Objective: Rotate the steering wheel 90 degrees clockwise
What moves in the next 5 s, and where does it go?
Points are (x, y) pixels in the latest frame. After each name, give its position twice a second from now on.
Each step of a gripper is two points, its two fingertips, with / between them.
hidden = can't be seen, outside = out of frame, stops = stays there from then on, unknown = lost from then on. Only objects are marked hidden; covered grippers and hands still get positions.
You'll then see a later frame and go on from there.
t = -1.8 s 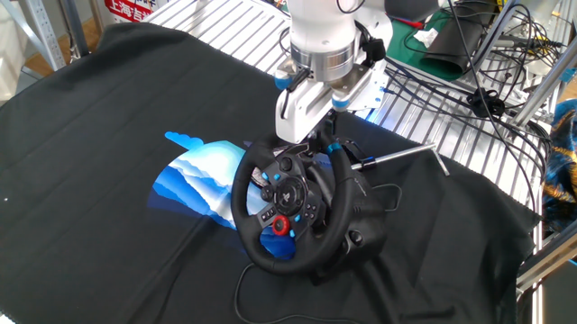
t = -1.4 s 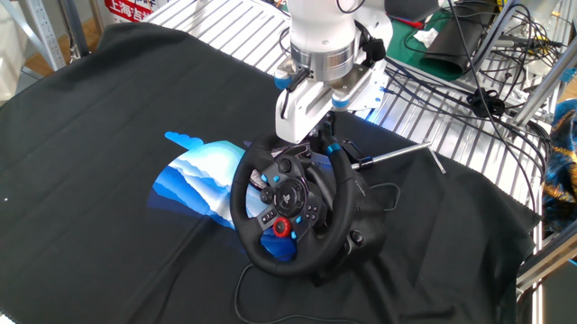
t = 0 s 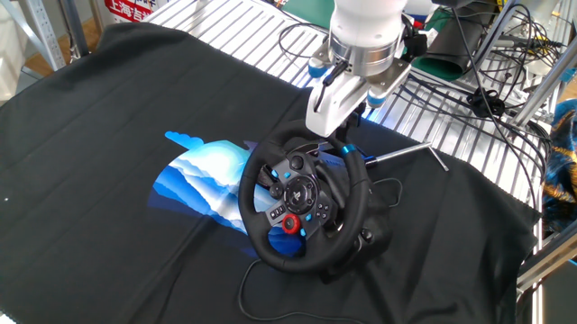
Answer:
gripper: (353, 128)/(344, 138) (355, 126)/(346, 135) (353, 128)/(345, 136) (347, 135)/(341, 142) (345, 137)/(341, 142) stops

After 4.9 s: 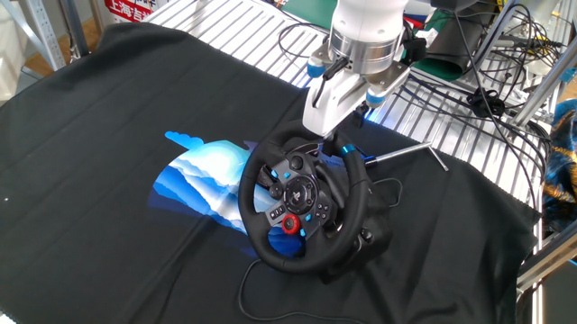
gripper: (343, 140)/(343, 140) (356, 127)/(329, 154) (350, 133)/(324, 159) (348, 135)/(322, 160) (346, 137)/(321, 162) (345, 138)/(320, 163) (345, 138)/(320, 163) (345, 138)/(320, 163) (345, 138)/(320, 163) (345, 141)/(335, 151) (366, 132)/(356, 142)

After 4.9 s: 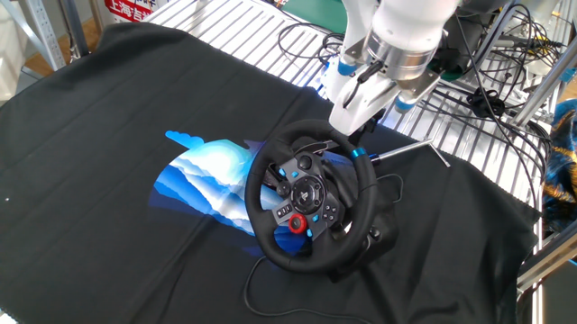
gripper: (364, 133)/(354, 143) (366, 133)/(356, 141) (369, 131)/(362, 139) (372, 127)/(367, 135) stops

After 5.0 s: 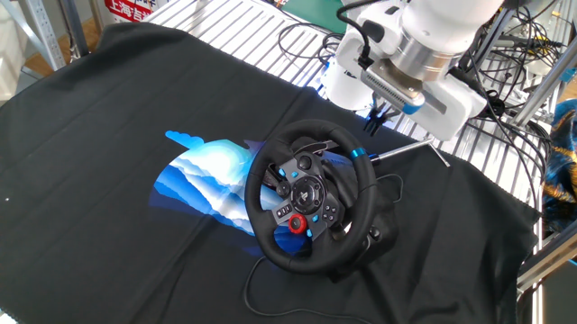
gripper: (370, 132)/(370, 132) (369, 134)/(369, 134) (362, 135)/(362, 135) (345, 134)/(345, 134) (323, 134)/(323, 134) (318, 142)/(318, 142) (314, 150)/(314, 150) (314, 151)/(314, 151) (320, 155)/(320, 155) (326, 155)/(326, 155) (327, 150)/(327, 150)

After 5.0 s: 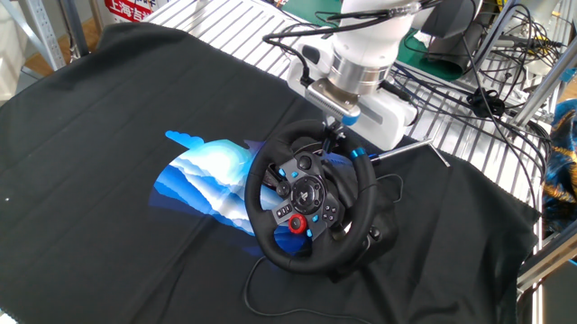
gripper: (327, 150)/(327, 150) (338, 145)/(338, 145) (343, 143)/(343, 144) (343, 144)/(343, 144) (344, 148)/(344, 148) (347, 150)/(347, 150) stops

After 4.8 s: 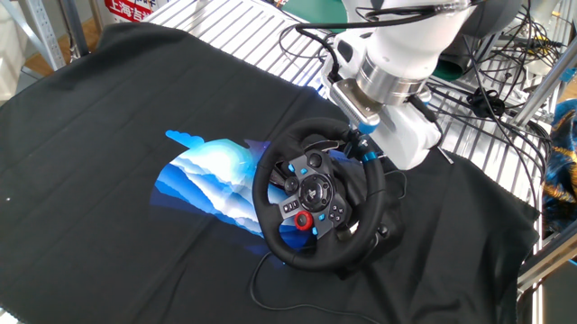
gripper: (349, 154)/(349, 154) (349, 153)/(349, 153) (350, 153)/(350, 153) (352, 154)/(352, 154) (352, 154)/(352, 154) (352, 154)/(352, 154) (353, 154)/(353, 154) (354, 153)/(354, 153) (354, 153)/(354, 153) (354, 152)/(354, 152) (357, 145)/(357, 145)

